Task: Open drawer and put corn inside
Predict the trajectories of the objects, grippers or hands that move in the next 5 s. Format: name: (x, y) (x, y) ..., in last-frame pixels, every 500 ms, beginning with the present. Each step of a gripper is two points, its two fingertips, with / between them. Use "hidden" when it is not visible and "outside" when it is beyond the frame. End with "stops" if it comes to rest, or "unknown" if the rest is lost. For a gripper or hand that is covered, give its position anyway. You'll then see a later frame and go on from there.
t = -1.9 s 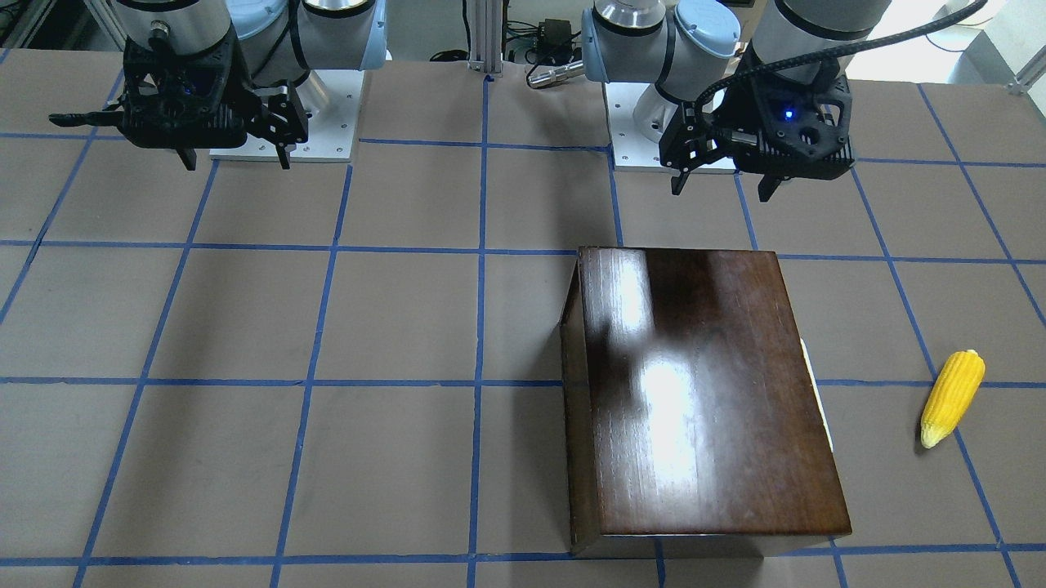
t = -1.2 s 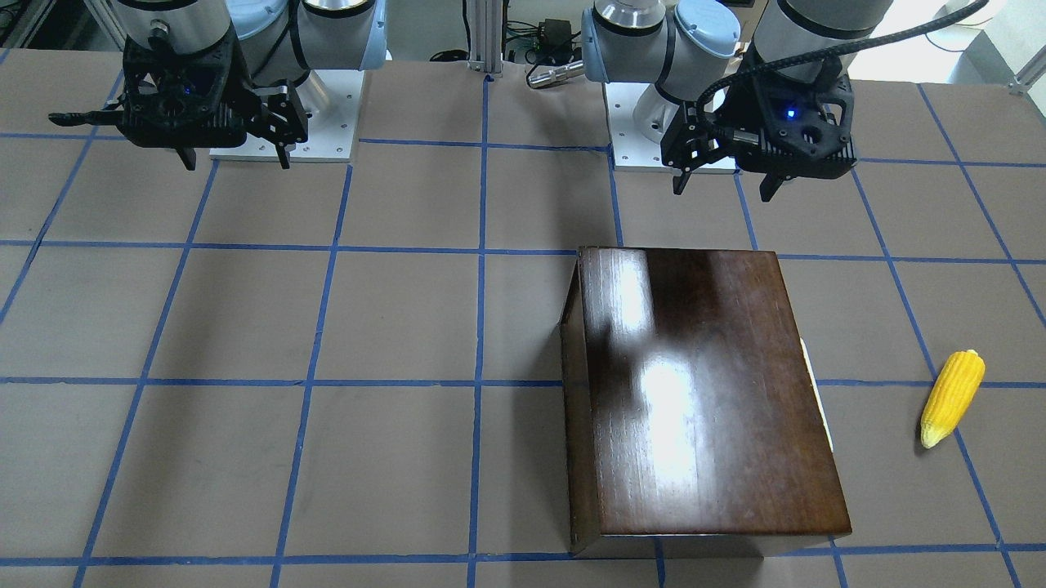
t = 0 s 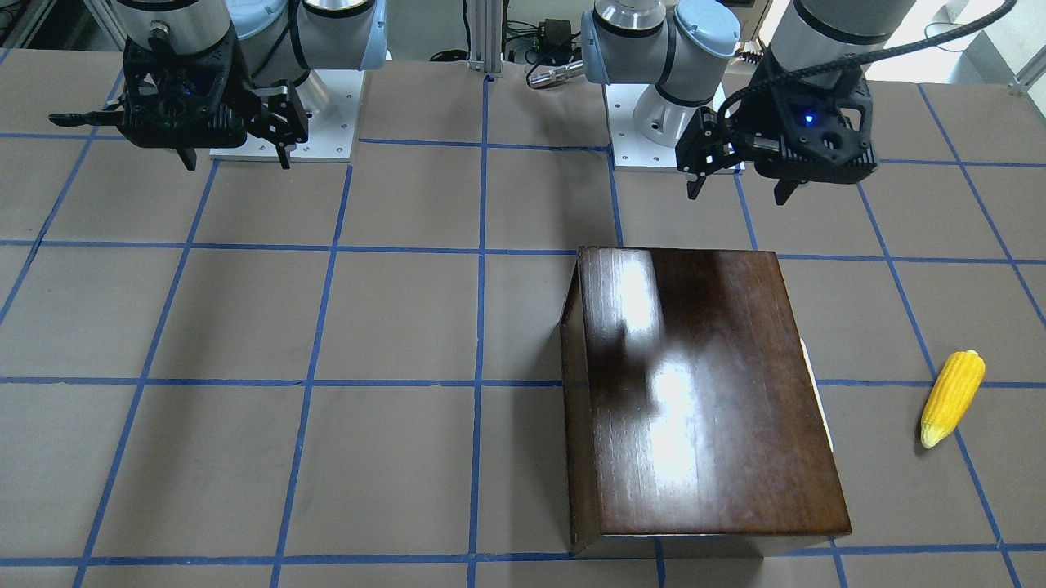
robot's left gripper: (775, 201)/(695, 196) (887, 214)/(811, 215) (966, 247)/(893, 245) (960, 313)/(892, 311) (937, 365)/(875, 363) (892, 385)/(840, 378) (865, 390)/(818, 380) (852, 396)/(807, 385) (840, 402)/(795, 392) stops

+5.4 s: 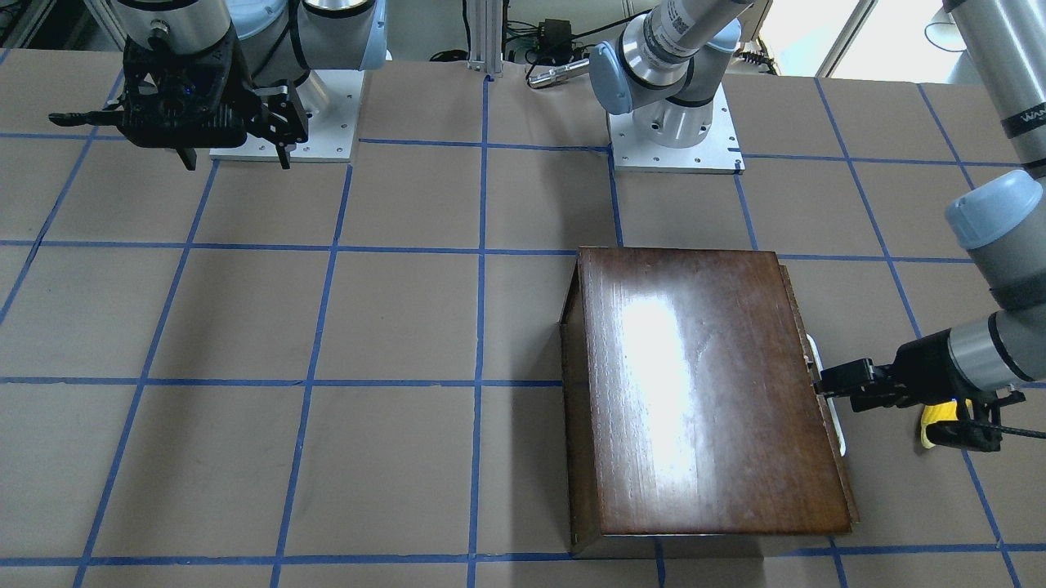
wooden drawer with white handle: (735, 395) (758, 395) (781, 395) (796, 395) (807, 395) stops
robot's left gripper: (848, 404)/(804, 396) (872, 399)/(831, 393) (897, 392)/(858, 387) (917, 387)/(879, 382) (930, 386)/(892, 380) (936, 384)/(897, 378) (970, 374)/(925, 369) (1014, 361)/(959, 357) (1033, 376)/(971, 370) (1023, 393)/(963, 388) (996, 397)/(942, 392)

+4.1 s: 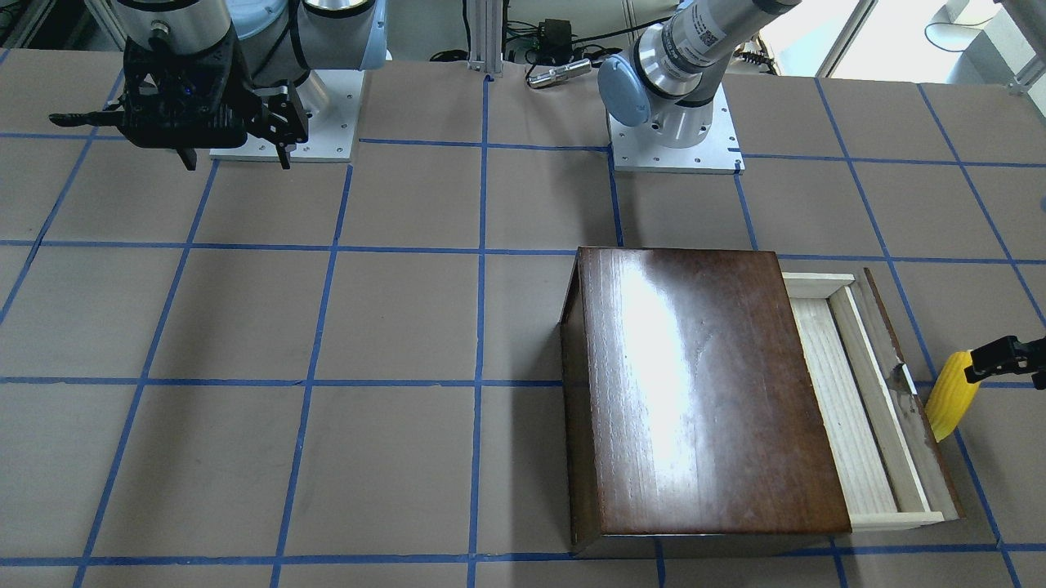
yellow corn cob: (951, 397) (951, 396) (951, 394) (953, 395) (956, 397) (960, 397) (965, 398) (972, 396) (995, 373) (1019, 350) (982, 347)
robot's left gripper: (1032, 382)/(970, 376) (1017, 394)/(959, 390) (989, 397)/(936, 393) (975, 398)/(923, 394) (974, 399)/(922, 396) (956, 401)/(930, 400) (954, 401)/(933, 400) (947, 401)/(941, 401) (966, 396)/(963, 396) (991, 367)/(987, 367) (973, 343)/(969, 343)

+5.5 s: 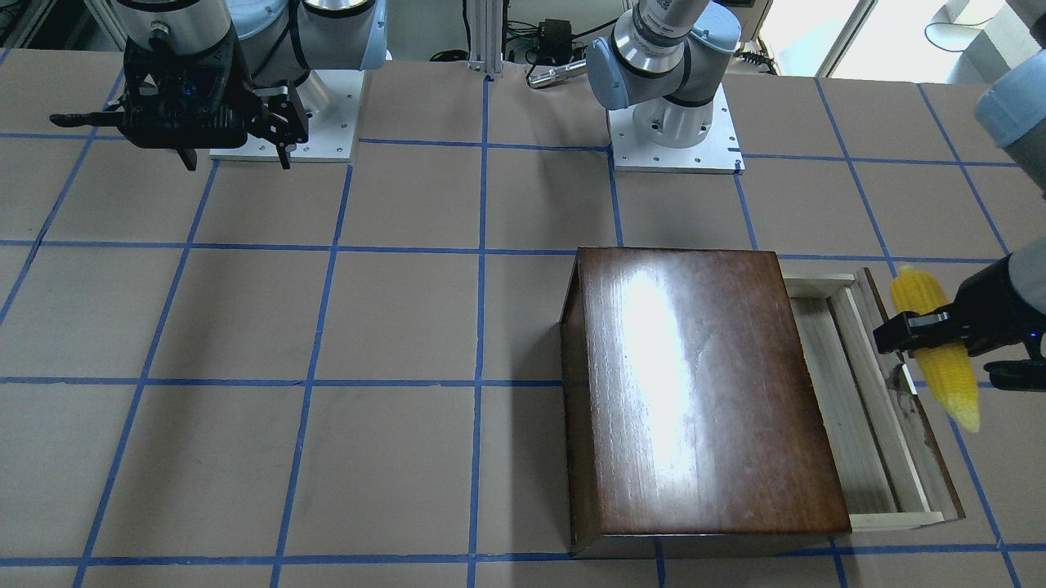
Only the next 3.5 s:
yellow corn cob: (936, 346) (904, 357) (871, 369) (856, 382) (857, 398) stops
robot's left gripper: (900, 356)/(896, 356) (845, 364)/(841, 364) (850, 364)/(835, 364) (883, 362)/(821, 360) (887, 344)/(821, 342) (843, 290)/(772, 294) (766, 236)/(689, 236) (742, 209)/(665, 210)

